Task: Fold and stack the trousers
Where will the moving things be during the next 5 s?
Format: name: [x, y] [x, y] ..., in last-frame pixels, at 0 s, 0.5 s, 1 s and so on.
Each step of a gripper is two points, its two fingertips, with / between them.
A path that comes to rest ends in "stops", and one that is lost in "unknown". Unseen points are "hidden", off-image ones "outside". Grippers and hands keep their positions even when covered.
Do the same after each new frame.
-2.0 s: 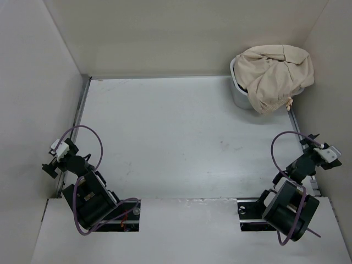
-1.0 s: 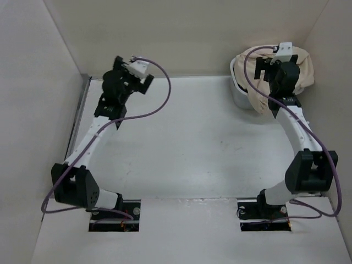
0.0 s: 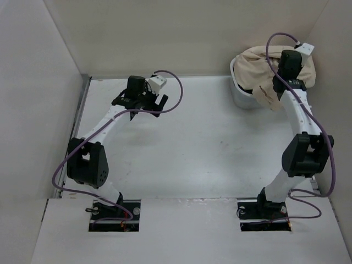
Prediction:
beige trousers: [274, 74] [201, 43] [157, 136] [166, 148] [165, 140] [158, 115] [150, 103] [149, 100] [155, 102] [174, 116] [176, 117]
robot's left gripper: [147, 99]/[162, 109] [92, 94]/[112, 94] [96, 94]/[116, 95] [134, 128]/[147, 141] [132, 141]/[134, 143] [111, 82]/[126, 95] [119, 142]/[132, 155] [102, 123]/[103, 123] [102, 93]/[107, 99] [93, 127]/[102, 140] [92, 134]/[98, 144]
robot's right gripper: [289, 74]/[289, 74] [171, 4]/[171, 3] [196, 61]/[207, 58] [223, 123]/[240, 130] [216, 138]/[217, 138] [198, 97]/[198, 97] [196, 72]/[196, 72] [207, 73]/[207, 73] [241, 91]/[241, 91] [256, 101]/[256, 101] [258, 109]/[258, 109]

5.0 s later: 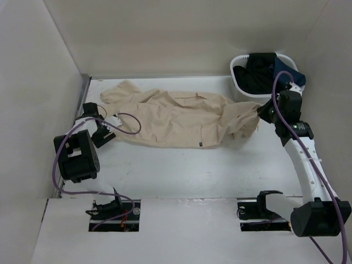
beige trousers: [176, 117] [173, 117] [173, 140] [173, 140] [173, 140] [176, 139] [178, 139] [178, 138] [180, 125] [175, 129] [174, 139]
robot's left gripper: [92, 134]/[100, 145] [70, 139]/[71, 140] [61, 168]/[67, 172] [78, 95]/[90, 107] [99, 90]/[111, 96] [100, 95]/[113, 93] [108, 97]/[119, 93] [117, 92]/[118, 91] [84, 72]/[85, 72] [85, 99]/[86, 99] [77, 132]/[79, 131]
robot's right gripper: [259, 109]/[259, 109] [261, 113]/[261, 113] [267, 153]/[276, 171] [244, 133]/[259, 142] [238, 135]/[247, 139] [251, 124]/[252, 124] [256, 119]/[257, 119] [257, 117]/[258, 118] [273, 93]/[274, 94] [265, 98]/[266, 98] [265, 114]/[272, 118]

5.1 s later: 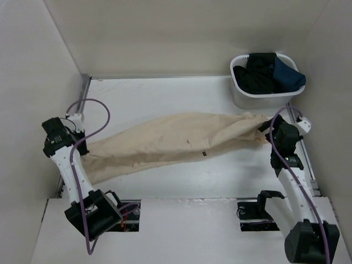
beige trousers: [174, 142] [177, 144] [177, 142] [176, 141] [174, 143] [173, 143] [175, 146] [182, 150] stops
robot's left gripper: [85, 150]/[86, 150] [86, 168]/[88, 168] [82, 163]/[84, 163] [75, 142]/[76, 142] [92, 172]/[95, 172] [65, 162]/[79, 161] [81, 160]/[91, 160] [95, 137]/[105, 140] [117, 136]/[120, 137] [114, 133]/[121, 135] [107, 133]/[116, 136]
robot's right gripper: [265, 122]/[279, 134] [263, 133]/[269, 151] [262, 145]/[262, 145] [255, 103]/[255, 103] [261, 121]/[269, 134] [262, 126]/[263, 130] [263, 132]/[264, 132] [292, 123]/[293, 123] [198, 133]/[199, 133] [183, 149]/[200, 139] [233, 143]/[248, 151]

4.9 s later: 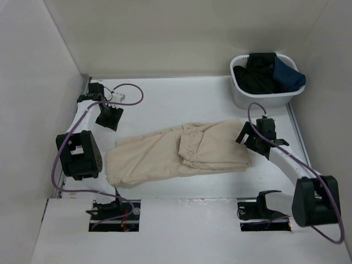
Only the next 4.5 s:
beige trousers: [180, 152] [191, 150] [204, 150] [200, 154] [200, 158] [201, 159] [188, 139] [183, 135] stops
robot's left gripper: [107, 126]/[116, 130] [110, 140]/[119, 143] [139, 130]/[146, 133] [153, 137]/[159, 138] [143, 134]/[151, 136] [167, 151]/[170, 151] [156, 118]/[158, 119] [134, 104]/[145, 104] [68, 106]/[84, 102] [75, 118]/[91, 115]
robot's right gripper: [236, 139]/[252, 147] [243, 145]/[243, 145] [217, 121]/[217, 121] [176, 158]/[185, 152] [212, 130]/[231, 131] [223, 153]/[229, 155] [210, 141]/[215, 143] [231, 116]/[248, 122] [279, 110]/[297, 121] [282, 111]/[301, 122]

